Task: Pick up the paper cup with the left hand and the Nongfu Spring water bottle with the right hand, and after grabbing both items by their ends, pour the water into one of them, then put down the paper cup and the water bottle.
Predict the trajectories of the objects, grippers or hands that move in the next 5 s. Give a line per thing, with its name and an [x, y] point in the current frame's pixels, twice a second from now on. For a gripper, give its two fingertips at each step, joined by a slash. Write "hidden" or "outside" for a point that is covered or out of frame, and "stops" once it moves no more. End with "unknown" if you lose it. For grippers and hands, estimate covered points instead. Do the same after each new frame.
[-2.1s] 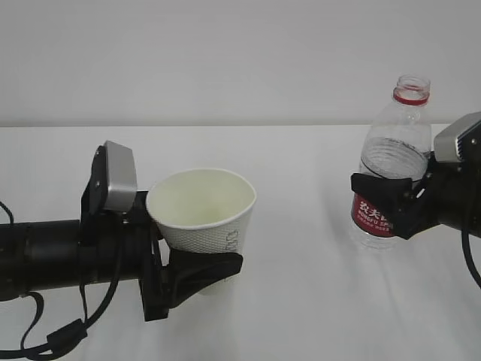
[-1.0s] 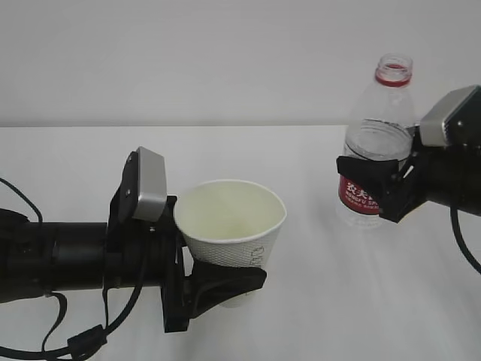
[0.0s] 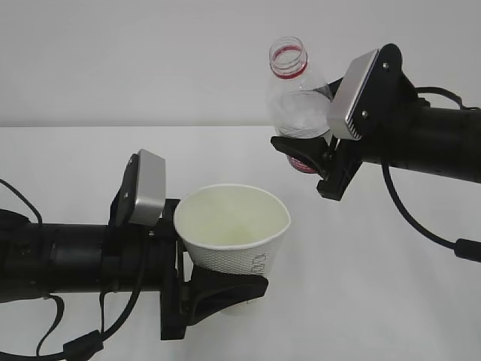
white paper cup: [234, 244] [234, 245] [234, 245] [234, 245] [234, 245] [234, 244] [236, 247] [243, 255] stops
clear water bottle with red label: [301, 113] [300, 115] [299, 117] [298, 119] [297, 117] [296, 112] [296, 112] [297, 112] [295, 107] [295, 104] [295, 103]
robot's left gripper: [249, 238]/[261, 280] [249, 237]/[260, 281] [249, 237]/[260, 281] [249, 238]/[260, 282] [249, 236]/[260, 281] [249, 235]/[260, 280] [249, 235]/[260, 281] [259, 245]/[268, 294] stops
robot's right gripper: [277, 140]/[294, 105] [278, 142]/[293, 103] [279, 143]/[292, 102] [280, 144]/[290, 101] [279, 136]/[288, 92] [277, 131]/[285, 86] [279, 125]/[287, 80] [280, 124]/[286, 79] [278, 118]/[285, 73] [279, 115]/[285, 70] [279, 114]/[284, 68]

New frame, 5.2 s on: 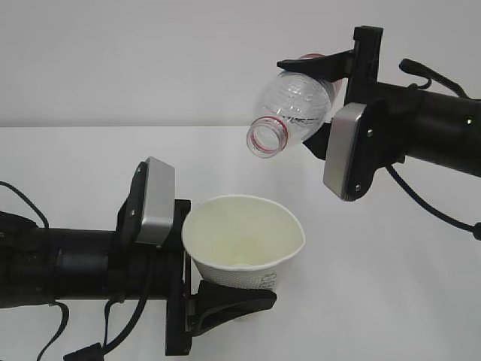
white paper cup: [243, 254] [243, 253] [243, 248] [243, 248] [243, 248] [242, 247] stops
robot's left gripper: [259, 245]/[269, 293] [259, 245]/[269, 292] [258, 240]/[269, 285] [257, 240]/[269, 284] [258, 238]/[268, 284] [257, 236]/[268, 281] stops

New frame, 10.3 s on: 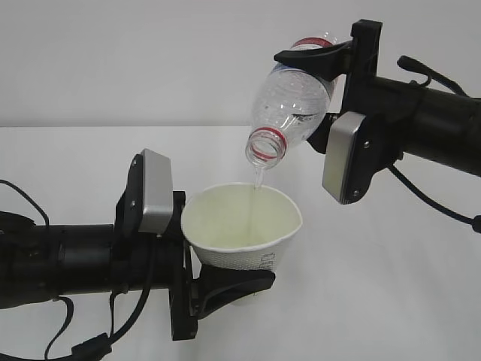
white paper cup: [241, 241] [241, 241] [241, 241] [242, 241] [245, 244] [250, 250] [250, 250] [250, 249] [250, 248] stops
robot's left gripper: [255, 231]/[267, 273] [255, 231]/[267, 273] [255, 231]/[267, 273] [255, 231]/[267, 273] [262, 238]/[274, 282] [264, 240]/[276, 284] [264, 240]/[276, 284] [264, 240]/[276, 285] [264, 239]/[276, 283] [263, 237]/[276, 280] [262, 235]/[275, 278]

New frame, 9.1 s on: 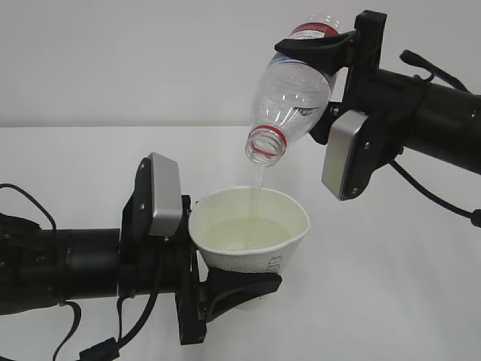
clear water bottle with red label: [294, 87] [294, 87] [294, 86] [295, 84] [297, 84] [301, 74] [304, 65] [307, 58] [310, 54] [313, 51] [315, 50]
robot's right gripper: [279, 93]/[283, 49] [279, 93]/[283, 49] [278, 94]/[284, 49] [277, 94]/[286, 48] [276, 95]/[287, 48] [275, 92]/[292, 45] [275, 89]/[295, 45] [274, 88]/[295, 46] [280, 75]/[306, 38] [279, 71]/[307, 41] [279, 69]/[307, 44]

